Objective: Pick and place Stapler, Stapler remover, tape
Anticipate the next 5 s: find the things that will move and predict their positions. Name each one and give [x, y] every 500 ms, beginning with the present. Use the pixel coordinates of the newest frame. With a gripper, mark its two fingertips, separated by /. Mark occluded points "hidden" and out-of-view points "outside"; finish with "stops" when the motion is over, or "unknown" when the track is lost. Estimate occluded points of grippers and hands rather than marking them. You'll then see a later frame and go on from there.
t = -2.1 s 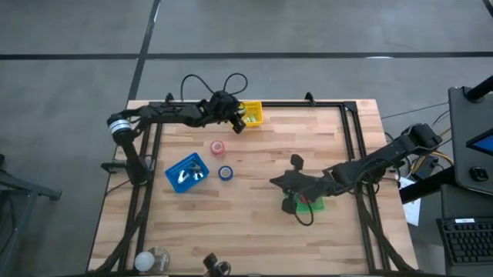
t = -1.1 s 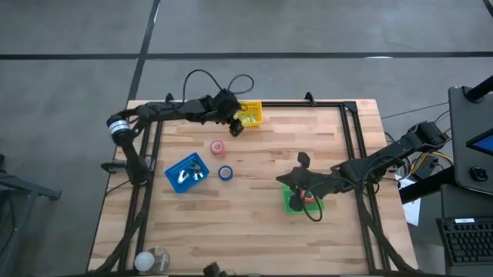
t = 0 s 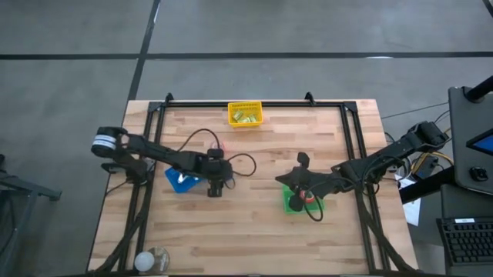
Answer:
blue tape roll: [226, 173] hidden [244, 174] [252, 178] [253, 178] [253, 178] [253, 178] [253, 178] [272, 175] [290, 191] [293, 199]
robot's left gripper: [226, 170]/[225, 181] [229, 175]/[229, 177] [251, 182]/[251, 185] [251, 182]/[250, 185] [253, 183]/[251, 187] [253, 183]/[251, 186] [253, 183]/[251, 186] [253, 182]/[251, 189] [255, 177]/[251, 191] stops
robot's right gripper: [276, 179]/[276, 179] [276, 179]/[276, 179] [274, 176]/[274, 175] [267, 176]/[270, 166] [258, 174]/[260, 164] [257, 173]/[259, 166] [256, 172]/[256, 169] [256, 172]/[256, 171] [275, 170]/[275, 170] [296, 186]/[297, 185] [297, 195]/[297, 195]

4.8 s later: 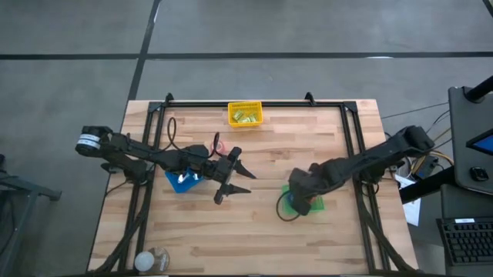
pink tape roll: [217, 148] [217, 148] [217, 148] hidden hidden [217, 148] [217, 148] [218, 149] [220, 150] [222, 149] [232, 152]
robot's left gripper: [255, 177]/[251, 190] [255, 177]/[251, 190] [255, 177]/[251, 191] [234, 148]/[238, 159] [222, 139]/[226, 148] [218, 140]/[221, 149] [219, 145]/[221, 152] [219, 148]/[220, 155] [219, 149]/[221, 156] [221, 151]/[222, 153] [232, 154]/[232, 155]
robot's right gripper: [300, 193]/[300, 193] [299, 195]/[299, 194] [294, 195]/[296, 190] [288, 190]/[291, 180] [285, 190]/[288, 181] [287, 192]/[290, 183] [286, 192]/[289, 184] [287, 191]/[289, 185] [287, 190]/[288, 186] [285, 189]/[286, 186] [277, 190]/[279, 186]

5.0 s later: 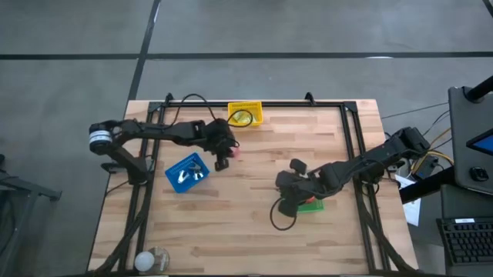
pink tape roll: [232, 152] [254, 172] [256, 174] [261, 176] [271, 179] [284, 185] [293, 189] hidden [293, 195] stops
robot's left gripper: [232, 154]/[232, 155] [250, 174]/[248, 176] [251, 177]/[250, 179] [252, 177]/[250, 179] [254, 172]/[250, 179] [253, 172]/[249, 181] [252, 175]/[247, 184] [252, 175]/[247, 184] [251, 178]/[247, 186] [229, 169]/[229, 169] [207, 160]/[207, 160]
robot's right gripper: [277, 190]/[279, 186] [269, 174]/[274, 165] [260, 178]/[265, 167] [259, 172]/[262, 166] [265, 172]/[265, 170] [295, 188]/[295, 187] [299, 191]/[299, 190] [297, 194]/[299, 191] [294, 190]/[296, 186] [270, 189]/[270, 189] [293, 173]/[293, 173]

